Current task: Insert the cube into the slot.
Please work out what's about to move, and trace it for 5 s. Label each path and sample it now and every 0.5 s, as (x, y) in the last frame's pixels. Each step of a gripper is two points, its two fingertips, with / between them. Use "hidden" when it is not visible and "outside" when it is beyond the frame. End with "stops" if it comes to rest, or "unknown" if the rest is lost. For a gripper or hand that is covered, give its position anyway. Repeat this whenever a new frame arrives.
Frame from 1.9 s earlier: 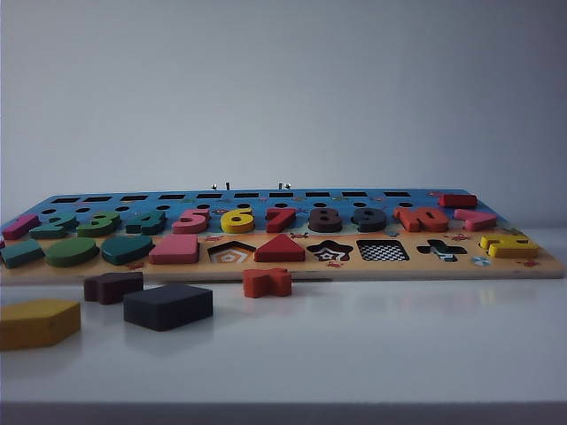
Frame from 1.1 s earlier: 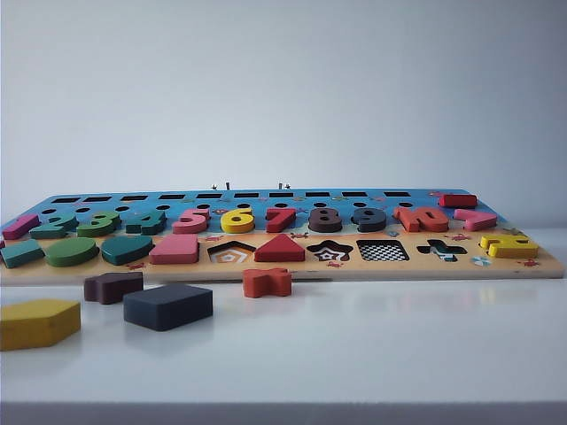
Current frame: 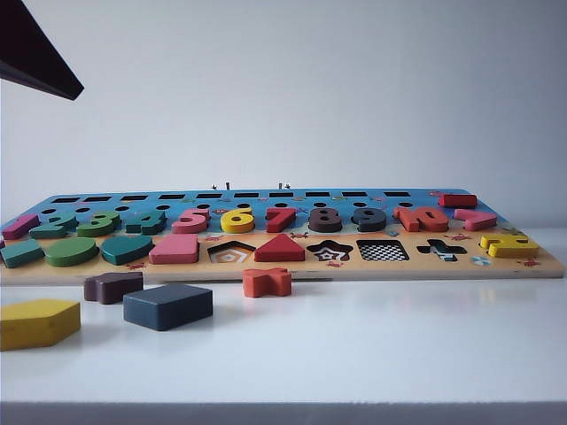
robot's left gripper: (94, 103)/(94, 103) (147, 90)/(147, 90) (175, 84)/(175, 84) (154, 101)/(154, 101) (144, 146)/(144, 146) (162, 136)/(162, 136) (138, 155)/(138, 155) (136, 102)/(136, 102) (135, 110)/(135, 110) (150, 159)/(150, 159) (154, 161)/(154, 161)
robot's right gripper: outside outside outside outside/(460, 72) (375, 39)/(431, 137) (349, 26)/(412, 150) (283, 57)/(347, 142) (217, 137)/(295, 173) (130, 172)/(253, 199) (80, 206)/(220, 224) (65, 199)/(208, 220)

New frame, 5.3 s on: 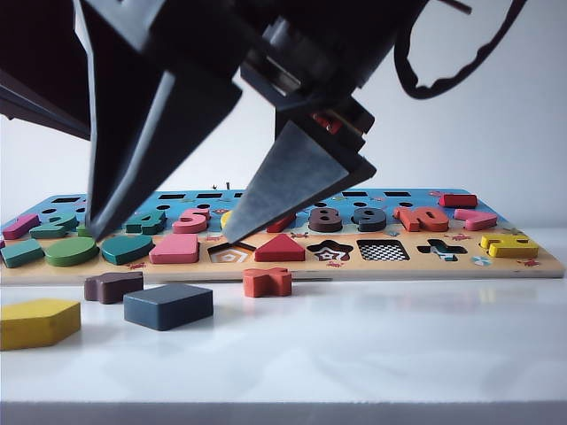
dark blue square block: (168, 306) (168, 306) (168, 306) (168, 306) (168, 306) (167, 307) (169, 295) (192, 246) (311, 169) (383, 174) (385, 198)
robot's left gripper: (151, 159)/(151, 159) (147, 163)/(147, 163) (120, 180)/(120, 180) (107, 187)/(107, 187) (110, 185)/(110, 185) (110, 185)/(110, 185) (110, 185)/(110, 185) (130, 176)/(130, 176) (163, 154)/(163, 154) (193, 127)/(193, 127) (205, 110)/(205, 110)
robot's right gripper: (64, 243)/(208, 250) (60, 281)/(202, 274) (73, 323)/(209, 298) (86, 323)/(196, 302) (91, 324)/(189, 305) (97, 324)/(172, 309) (110, 321)/(162, 311) (135, 271)/(183, 266) (288, 150)/(314, 149) (358, 174)/(359, 157) (374, 218)/(369, 197)

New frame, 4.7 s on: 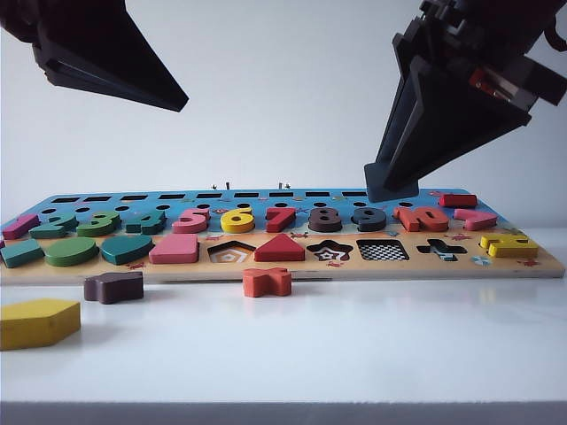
dark blue square block: (392, 180) (380, 210) (379, 221) (379, 229) (383, 236) (379, 238) (378, 239) (382, 240) (390, 243) (385, 246) (384, 247)
robot's left gripper: (202, 115)/(202, 115) (212, 100)/(212, 100) (211, 101)/(211, 101) (211, 101)/(211, 101) (211, 101)/(211, 101) (211, 101)/(211, 101) (211, 101)/(211, 101) (211, 101)/(211, 101) (215, 95)/(215, 95) (219, 87)/(219, 87) (219, 87)/(219, 87)
robot's right gripper: (377, 196)/(374, 176) (369, 228)/(365, 207) (366, 246)/(362, 225) (367, 248)/(364, 227) (373, 254)/(368, 233) (371, 262)/(366, 241) (368, 254)/(365, 233) (373, 258)/(370, 237) (383, 263)/(379, 242) (373, 264)/(368, 243) (373, 254)/(369, 225)

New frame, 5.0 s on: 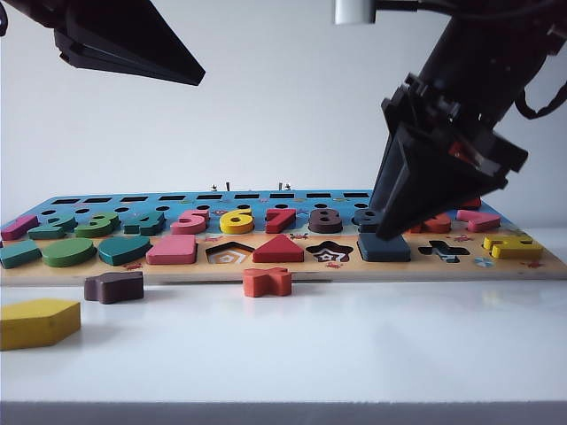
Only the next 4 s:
robot's left gripper: (219, 87)/(219, 87) (219, 87)/(219, 87) (193, 63)/(193, 63) (151, 61)/(151, 61) (105, 65)/(105, 65) (47, 76)/(47, 76) outside outside outside
robot's right gripper: (372, 252)/(368, 223) (362, 97)/(380, 90) (441, 23)/(441, 23) (555, 38)/(555, 38) outside outside outside outside outside

